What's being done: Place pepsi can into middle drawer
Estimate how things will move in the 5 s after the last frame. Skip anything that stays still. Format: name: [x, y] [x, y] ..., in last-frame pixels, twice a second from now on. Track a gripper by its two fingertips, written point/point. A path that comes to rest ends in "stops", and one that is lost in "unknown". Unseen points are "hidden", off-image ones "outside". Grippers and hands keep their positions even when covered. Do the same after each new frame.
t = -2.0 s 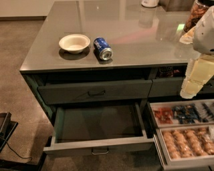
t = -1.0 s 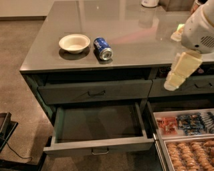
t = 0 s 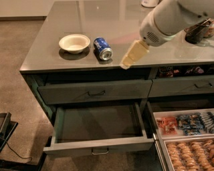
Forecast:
gray drawer with snack trays: [195, 145] [195, 145] [195, 145] [195, 145] [195, 145] [193, 139] [187, 120] [185, 115] [183, 110] [182, 107] [182, 107]
robot gripper with yellow fingers: [124, 67]/[142, 29] [121, 65]/[140, 29] [112, 63]/[132, 29] [99, 60]/[119, 30] [89, 58]/[110, 30] [83, 56]/[107, 31] [82, 56]/[107, 34] [83, 55]/[108, 35] [83, 55]/[109, 36] [84, 55]/[110, 37] [85, 55]/[110, 38]

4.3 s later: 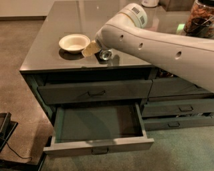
blue Pepsi can: [103, 49] [103, 49] [103, 49] [103, 49] [103, 49] [103, 49] [103, 49] [105, 49] [111, 49] [111, 49] [110, 50]
robot gripper with yellow fingers: [84, 55]/[110, 37] [84, 55]/[110, 38] [85, 55]/[111, 39] [88, 54]/[110, 41] [95, 50]/[108, 46] [95, 51]/[108, 46] [96, 51]/[108, 46] [99, 52]/[110, 46] [105, 51]/[114, 44] [105, 51]/[114, 44] [105, 53]/[113, 44]

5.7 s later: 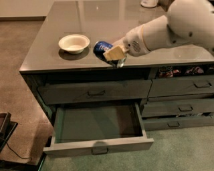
blue Pepsi can: [110, 54] [109, 60] [108, 72] [104, 90] [98, 118] [97, 118] [94, 120] [91, 120] [89, 121] [91, 120] [94, 120]
robot gripper with yellow fingers: [105, 57]/[112, 46] [105, 63]/[112, 51] [104, 74]/[110, 61] [101, 94]/[106, 80] [95, 124]/[97, 109] [94, 125]/[96, 110] [91, 128]/[93, 113] [88, 127]/[90, 113] [88, 128]/[88, 114] [90, 127]/[89, 114] [93, 126]/[92, 113]

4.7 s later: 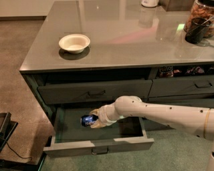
blue Pepsi can: [92, 120] [95, 120] [97, 120] [99, 119] [100, 119] [99, 119] [101, 124] [103, 128] stops
robot gripper with yellow fingers: [91, 127]/[90, 114] [93, 126]/[93, 113] [96, 126]/[96, 113] [98, 125]/[98, 113] [99, 124]/[98, 112] [98, 125]/[98, 113] [100, 130]/[99, 109] [103, 134]/[101, 104] [107, 133]/[105, 103] [112, 133]/[111, 103] [120, 127]/[121, 104]

